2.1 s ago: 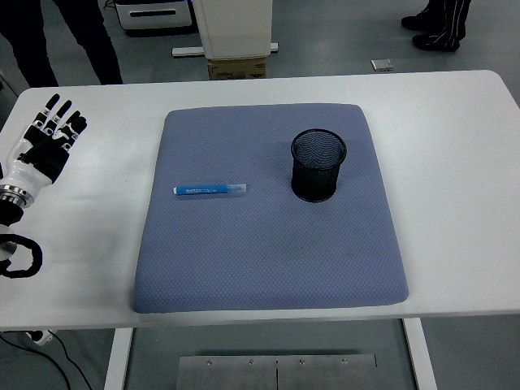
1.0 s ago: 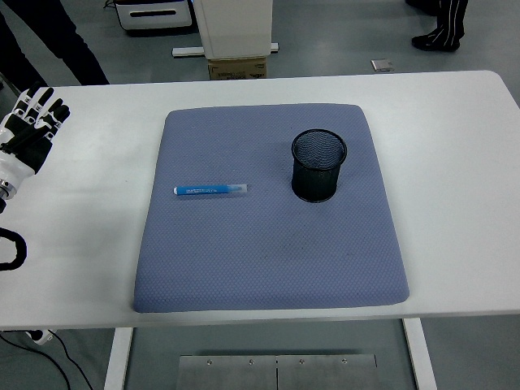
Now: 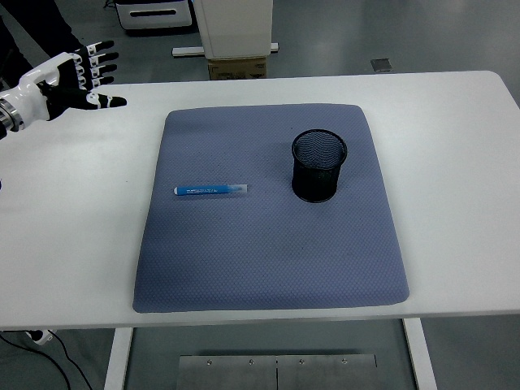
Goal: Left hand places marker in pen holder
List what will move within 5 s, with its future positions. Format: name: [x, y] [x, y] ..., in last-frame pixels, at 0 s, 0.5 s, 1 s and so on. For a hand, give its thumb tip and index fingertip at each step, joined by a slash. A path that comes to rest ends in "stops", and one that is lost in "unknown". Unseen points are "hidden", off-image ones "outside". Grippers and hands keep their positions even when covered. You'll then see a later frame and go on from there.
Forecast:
black and white robot hand: [126, 102]/[113, 43] [163, 152]/[178, 89] [183, 164]/[214, 105] [178, 180]/[219, 125] [185, 199]/[230, 148] [187, 209]/[234, 161] [191, 213]/[240, 168] [192, 212]/[242, 169] [197, 215]/[247, 178] [198, 211]/[240, 187] [202, 208]/[237, 191]

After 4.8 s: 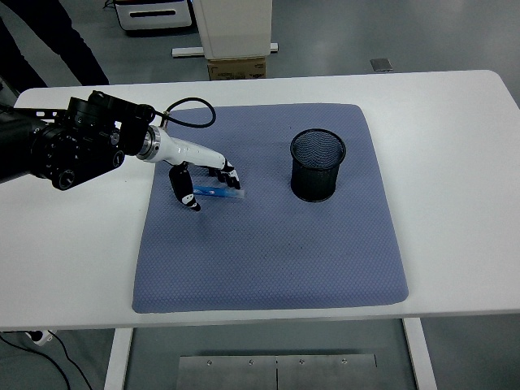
blue marker: [209, 191] [207, 194] [207, 196] [211, 195] [217, 191] [231, 180] [251, 154] [276, 123] [301, 104] [324, 107] [331, 107]
black and white robot hand: [200, 210]/[240, 188] [206, 206]/[233, 193] [209, 202]/[226, 198] [210, 200]/[222, 201] [216, 196]/[229, 197] [231, 185]/[243, 186] [252, 159]/[264, 158] [277, 130]/[291, 124] [302, 111]/[316, 100] [325, 116]/[338, 101] [331, 116]/[341, 98]

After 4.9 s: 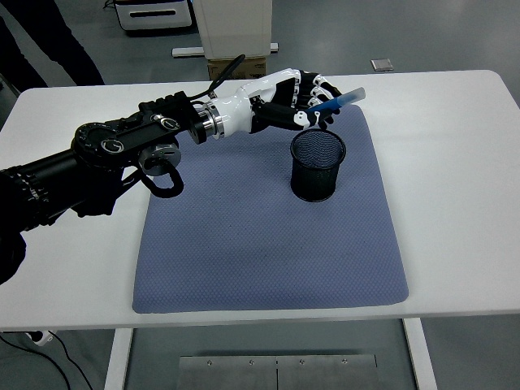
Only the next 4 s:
blue marker: [331, 106] [330, 113] [331, 115] [324, 146] [321, 168] [325, 166] stops
black and white robot hand: [331, 115]/[341, 97] [331, 121]/[339, 102] [332, 123]/[338, 105] [331, 120]/[336, 85] [279, 98]/[272, 47] [191, 78]/[168, 28] [122, 90]/[91, 55] [73, 104]/[71, 96] [61, 114]/[61, 106]

